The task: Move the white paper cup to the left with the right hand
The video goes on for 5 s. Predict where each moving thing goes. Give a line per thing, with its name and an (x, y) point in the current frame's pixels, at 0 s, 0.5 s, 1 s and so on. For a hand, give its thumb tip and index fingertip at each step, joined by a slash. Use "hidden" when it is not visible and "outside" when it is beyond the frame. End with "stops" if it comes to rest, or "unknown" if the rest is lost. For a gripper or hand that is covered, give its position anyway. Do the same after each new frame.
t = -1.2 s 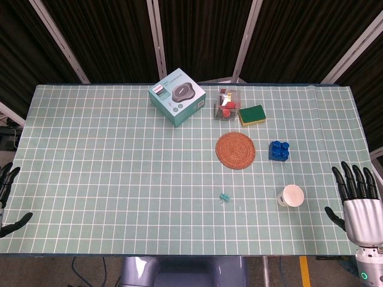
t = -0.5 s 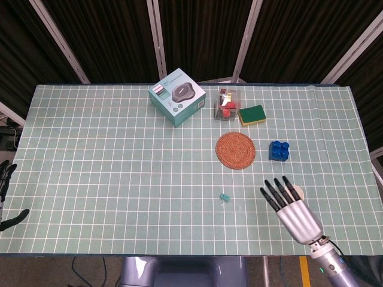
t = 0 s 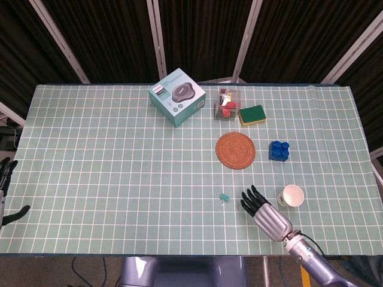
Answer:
white paper cup: (291, 196) (291, 196) (292, 196) (286, 196) (257, 188) (248, 188) (251, 182) hidden (256, 182) (257, 183) hidden
left robot hand: (29, 207)/(17, 161) (30, 208)/(19, 162) (31, 208)/(21, 163) (33, 208)/(22, 163) stops
right robot hand: (265, 214)/(242, 202) (288, 210)/(262, 192) (302, 207)/(270, 189) (289, 206)/(269, 189) (262, 198)/(250, 174) (251, 197)/(241, 175) (262, 206)/(243, 172) (255, 200)/(233, 178) (256, 194)/(232, 175) (259, 192)/(237, 175) (249, 193)/(233, 174)

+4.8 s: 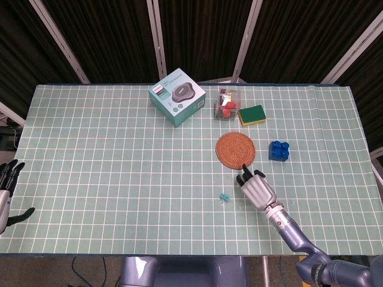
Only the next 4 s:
white paper cup: hidden (233, 184) (217, 187) (213, 189) (215, 193) (220, 197) (226, 199) stops
left robot hand: (34, 209)/(24, 163) (35, 209)/(25, 164) (35, 210)/(26, 164) (34, 209)/(25, 164) (34, 210)/(25, 164) (35, 210)/(25, 164) (35, 210)/(25, 164) (32, 210)/(21, 164) (29, 209)/(16, 163)
right robot hand: (258, 193)/(238, 176) (235, 193)/(224, 172) (215, 198)/(206, 174) (211, 199)/(202, 176) (213, 203)/(204, 180) (219, 211)/(209, 184) (226, 220)/(213, 186) (252, 215)/(244, 177) (281, 205)/(279, 166)

